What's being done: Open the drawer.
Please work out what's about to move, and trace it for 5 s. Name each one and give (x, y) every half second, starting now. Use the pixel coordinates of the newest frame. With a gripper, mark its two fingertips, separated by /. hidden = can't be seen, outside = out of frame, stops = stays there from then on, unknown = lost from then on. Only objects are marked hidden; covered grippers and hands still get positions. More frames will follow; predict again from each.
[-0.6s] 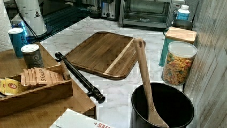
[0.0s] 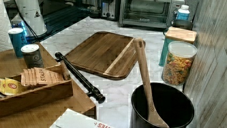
black robot gripper: outside outside outside (70, 58)/(96, 56) (71, 59)/(98, 57) (72, 61)/(99, 59) (72, 65)/(99, 63) (72, 72)/(97, 70) (71, 78)/(95, 77) (74, 82)/(98, 79) (79, 83)/(103, 80)

